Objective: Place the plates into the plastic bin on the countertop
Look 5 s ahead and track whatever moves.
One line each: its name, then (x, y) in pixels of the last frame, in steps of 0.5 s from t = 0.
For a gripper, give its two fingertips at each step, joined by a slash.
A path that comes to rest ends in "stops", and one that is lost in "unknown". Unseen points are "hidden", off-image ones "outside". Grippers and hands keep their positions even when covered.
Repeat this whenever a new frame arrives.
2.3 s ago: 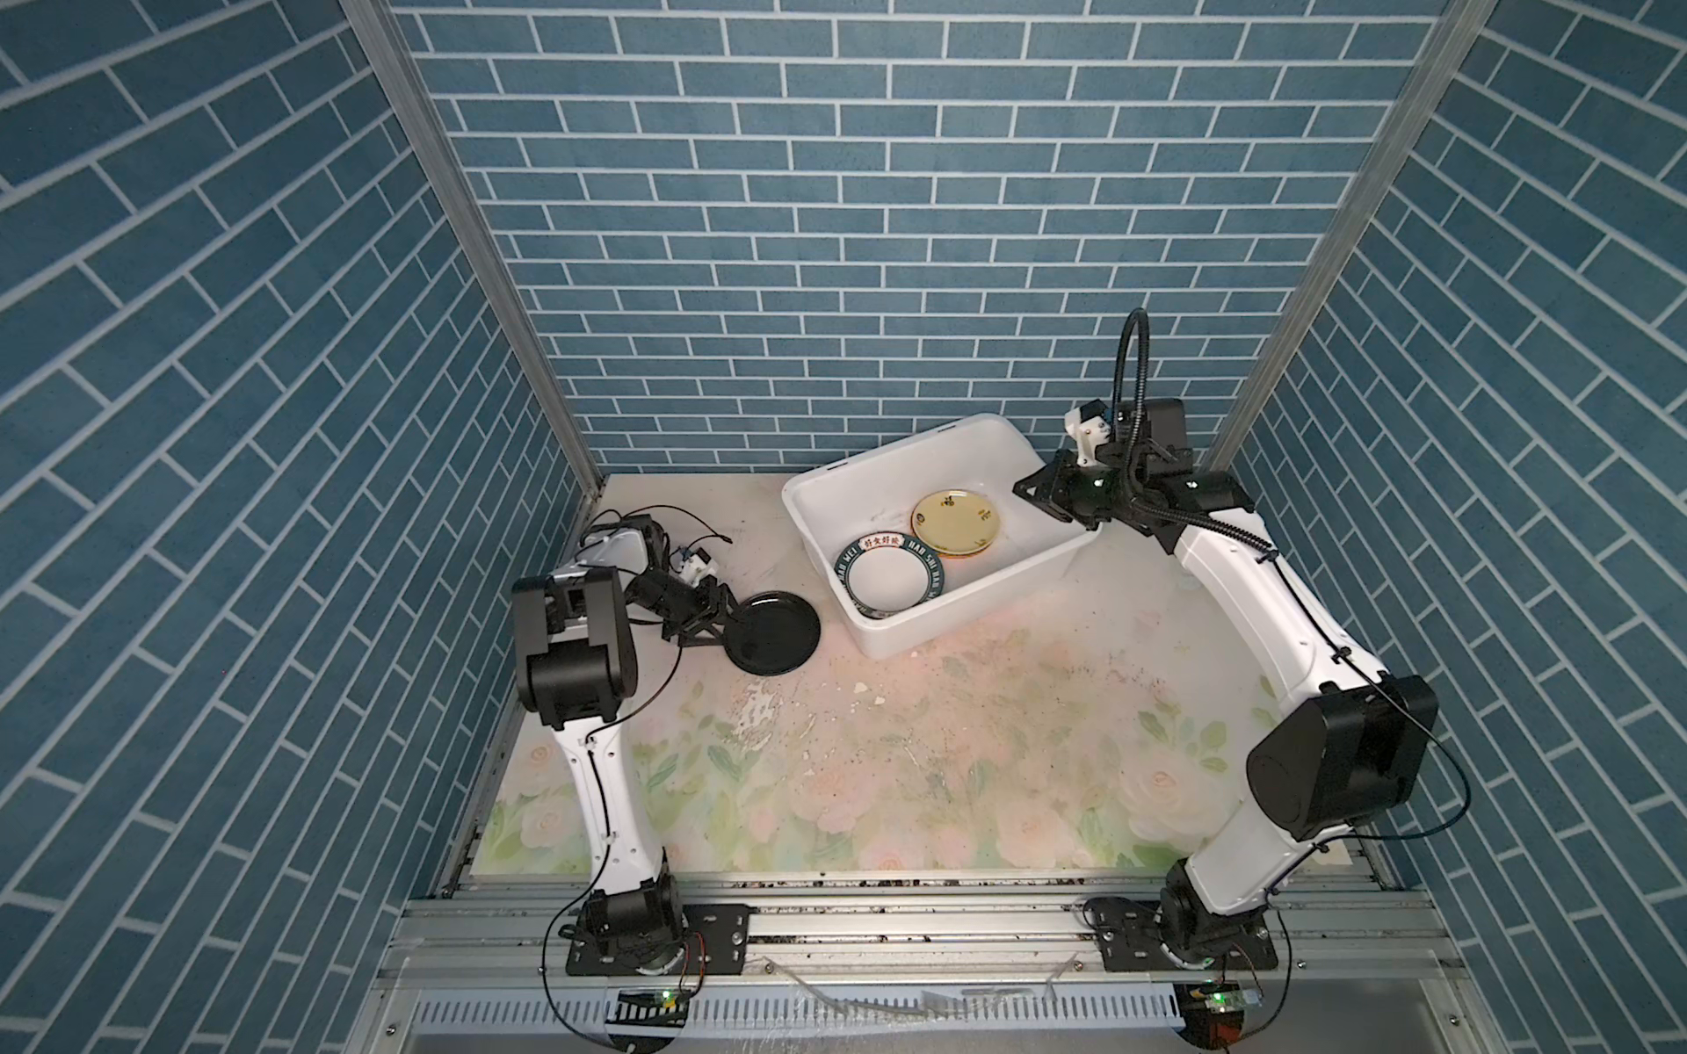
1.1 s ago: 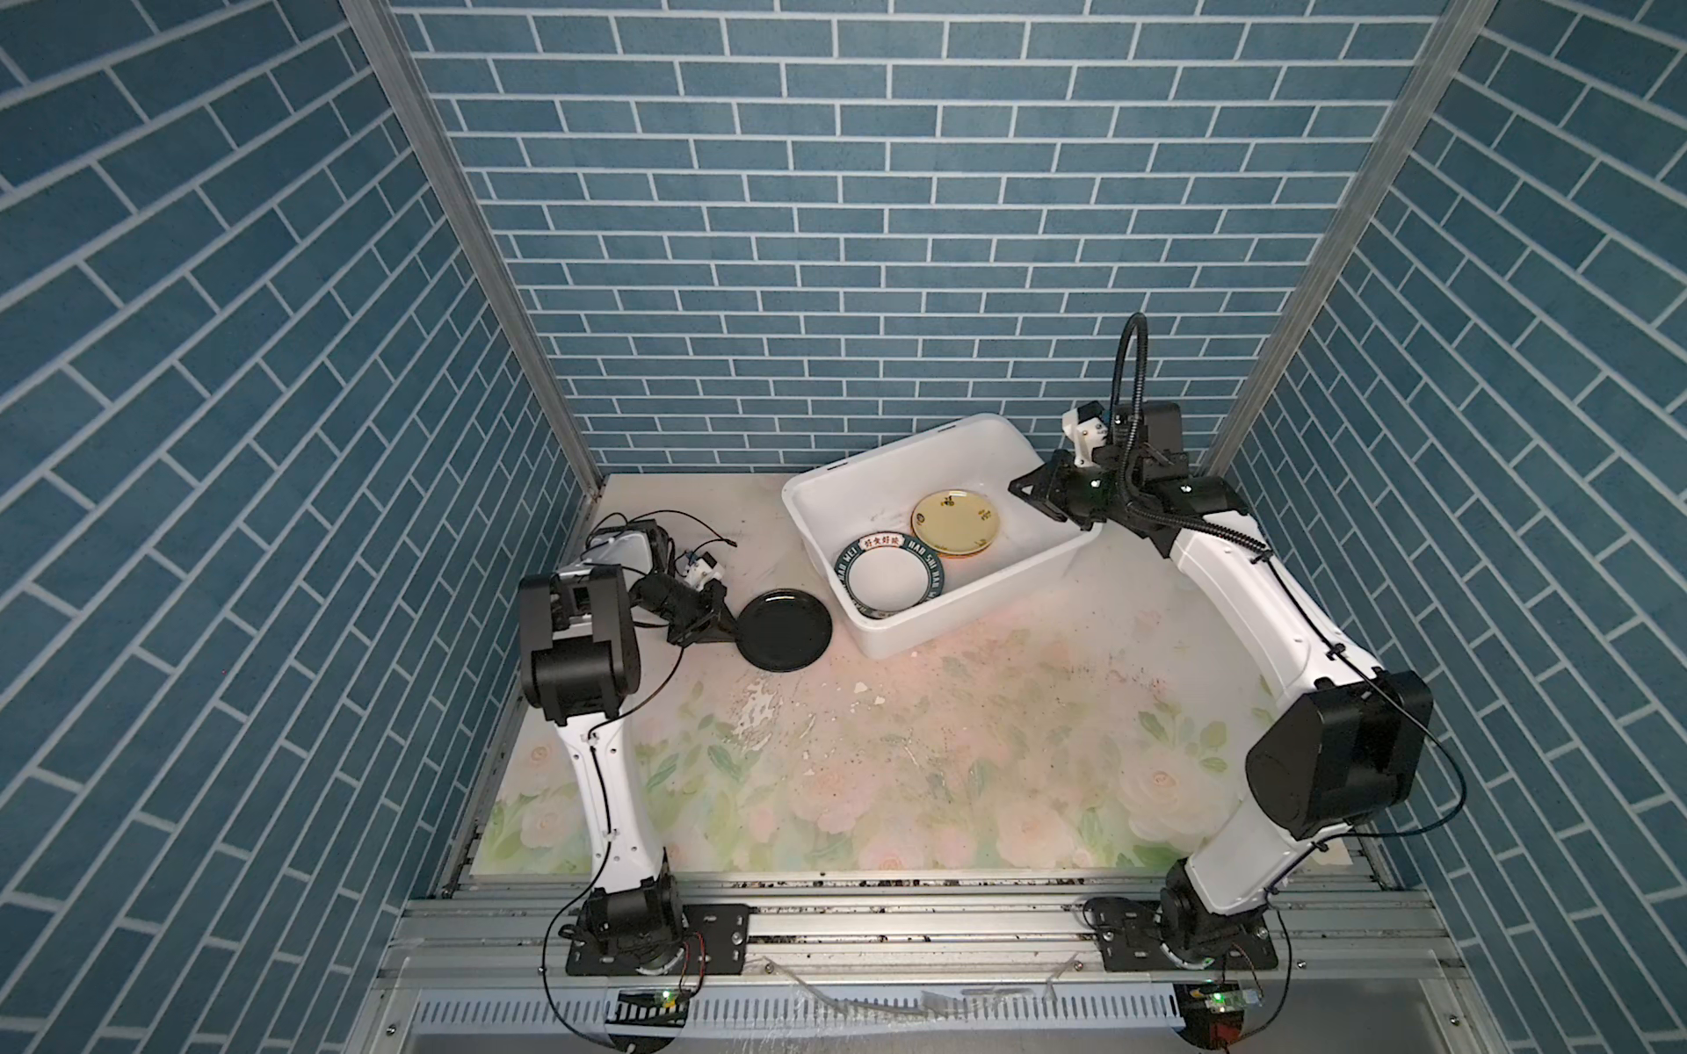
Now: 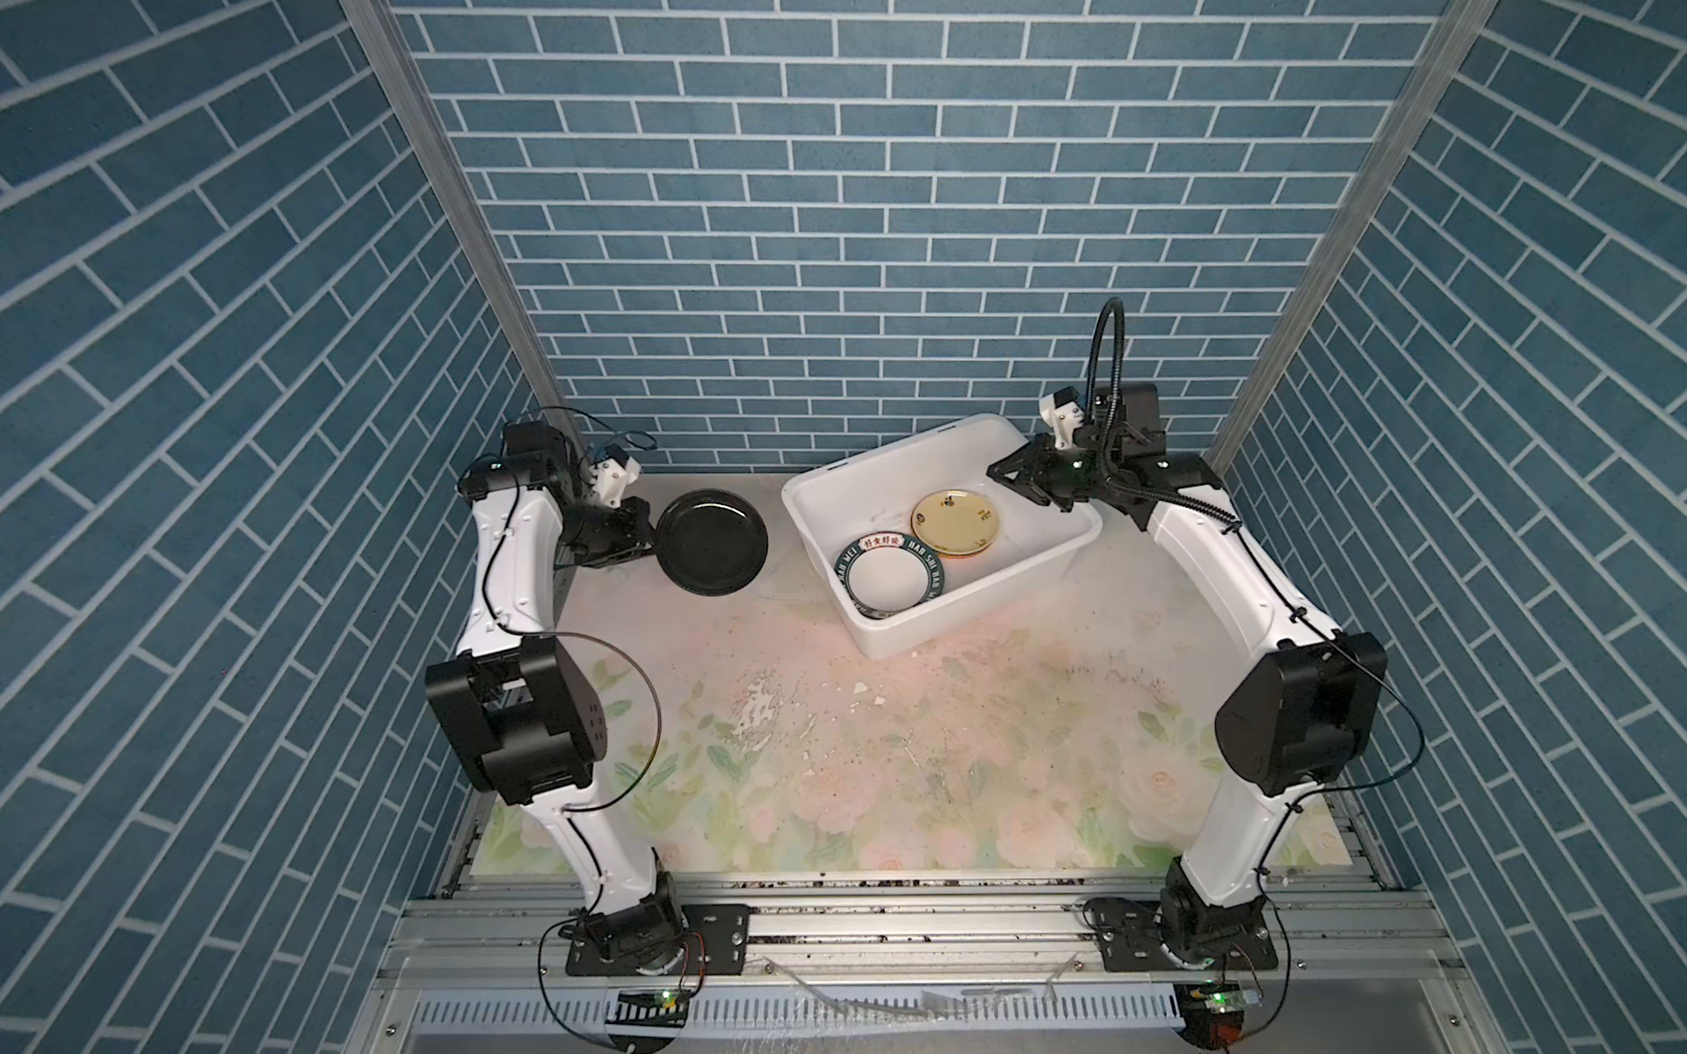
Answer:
black plate: (712, 540) (746, 519) (825, 530) (846, 532) (851, 535) (853, 538) (864, 540) (894, 529) (947, 491) (960, 489) (968, 497)
robot's left gripper: (661, 547)/(664, 546) (693, 516)/(696, 516) (774, 518)/(777, 518) (795, 521)/(798, 522) (801, 522)/(804, 523) (804, 525)/(807, 525) (801, 524)/(811, 526) (782, 516)/(817, 526) (763, 508)/(801, 527) stops
robot's right gripper: (988, 470)/(992, 474) (928, 466)/(934, 468) (915, 511)/(924, 512) (909, 539)/(923, 538) (907, 531)/(922, 530) (903, 532)/(909, 531) (901, 535)/(903, 535) (943, 533)/(946, 534) (993, 499)/(995, 500) stops

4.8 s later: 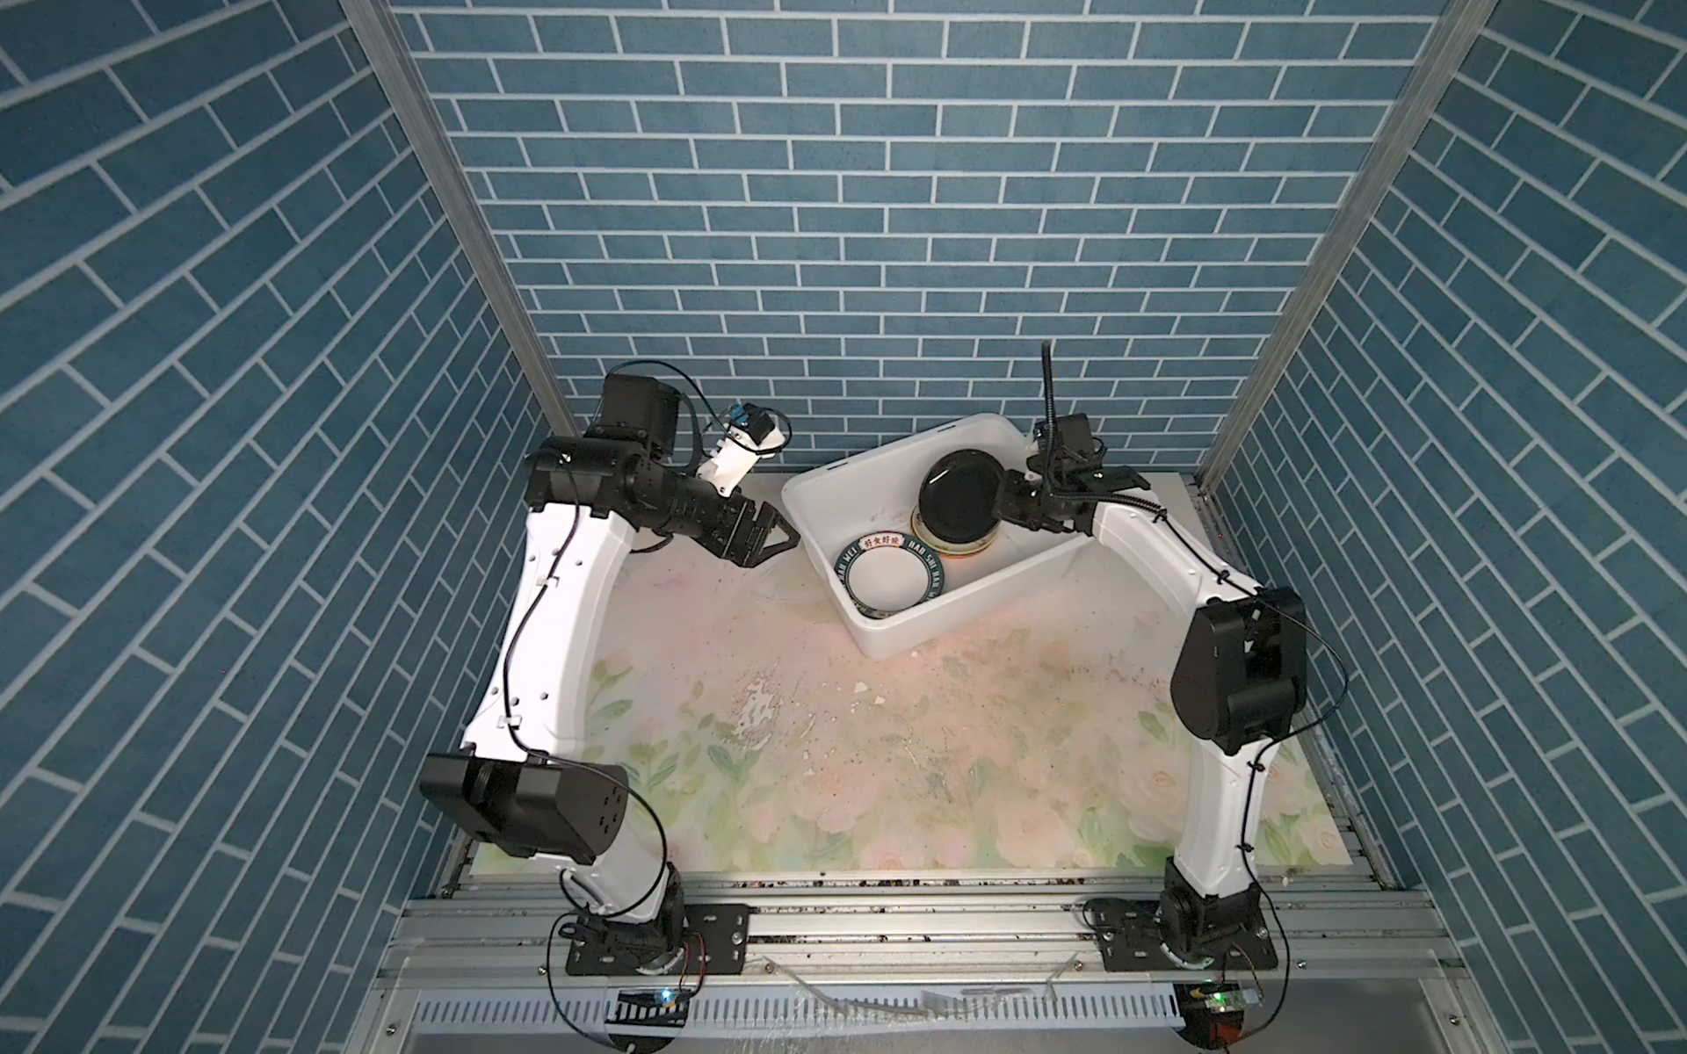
robot's right gripper: (1001, 504)/(1003, 505) (1006, 510)/(1008, 510) (1007, 510)/(1009, 511) (1006, 514)/(1008, 515) (996, 511)/(998, 512) (992, 517)/(993, 518) (989, 521)/(991, 522) (988, 521)/(991, 524) (987, 520)/(992, 524) (987, 528)/(994, 532) (989, 540)/(997, 544)

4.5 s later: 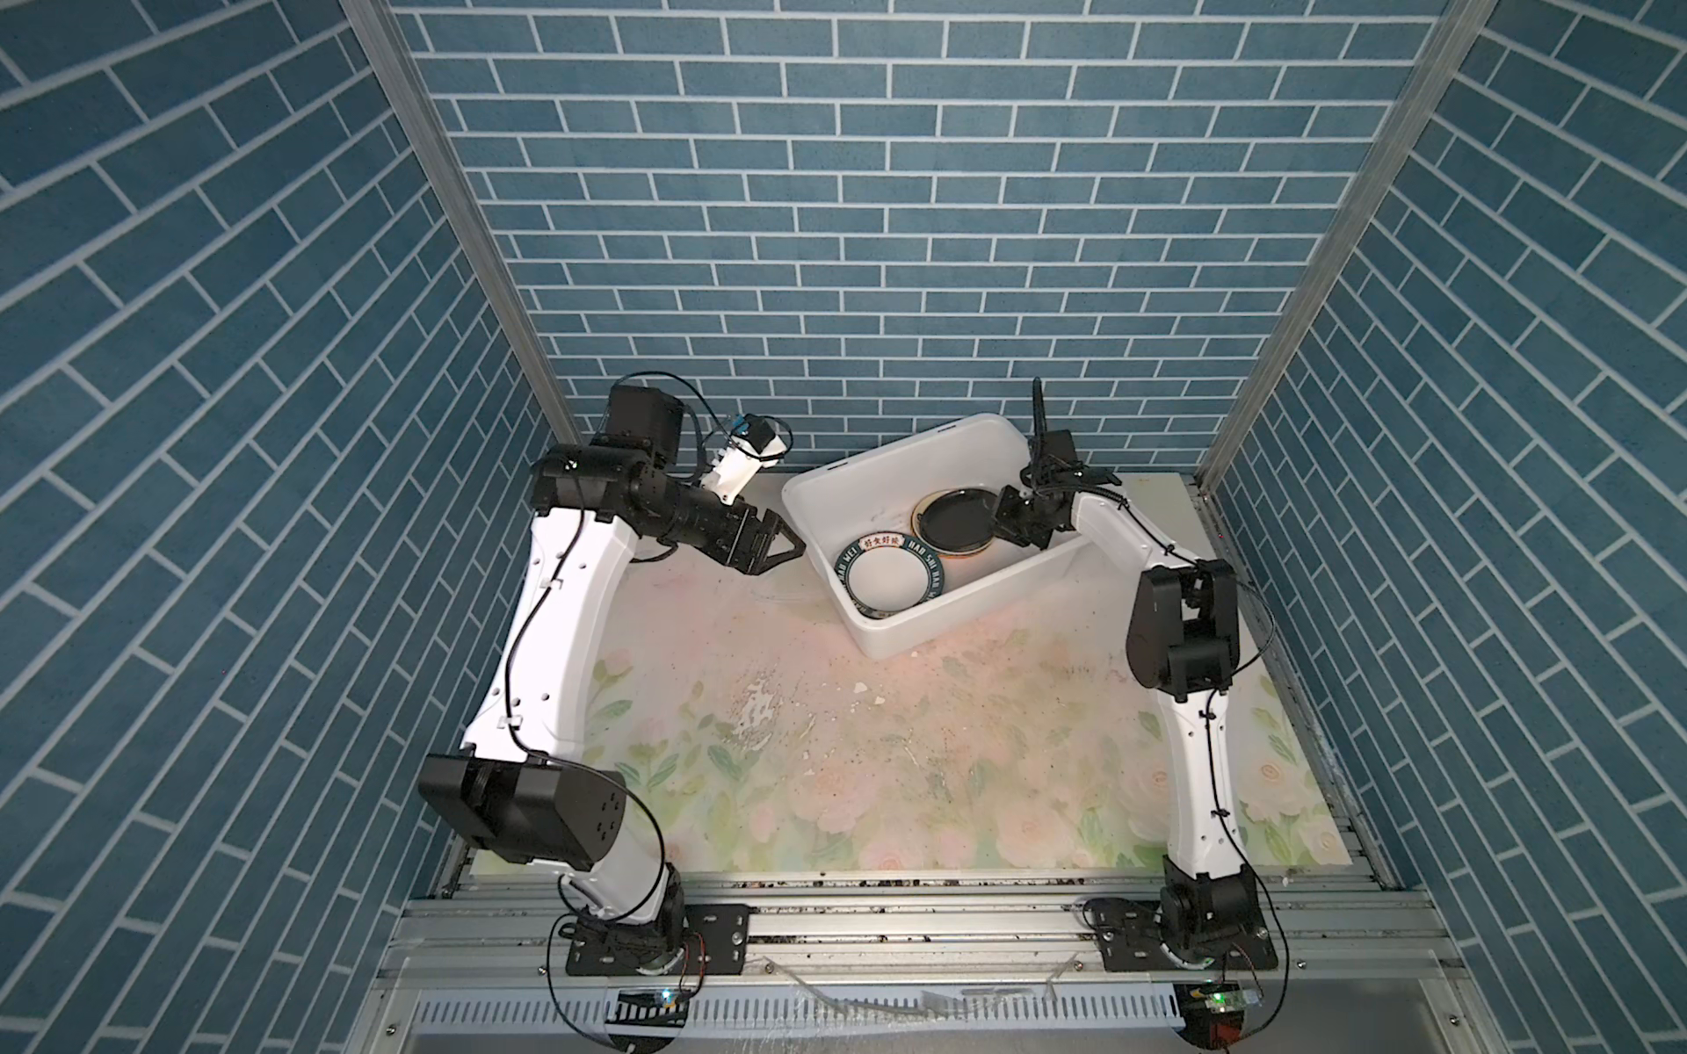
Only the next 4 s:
robot's left gripper: (760, 528)/(802, 550) (762, 528)/(803, 550) (760, 526)/(804, 550) (734, 532)/(789, 559) (669, 540)/(736, 557) (614, 565)/(688, 561) (627, 633)/(699, 630) (658, 629)/(723, 634) (673, 621)/(734, 628)
robot's right gripper: (987, 528)/(994, 532) (989, 540)/(997, 544) (994, 514)/(1001, 518) (1031, 433)/(1044, 439) (1136, 477)/(1194, 506) (1165, 580)/(1229, 606) (1155, 628)/(1220, 648) (1143, 640)/(1205, 658) (1145, 623)/(1207, 640)

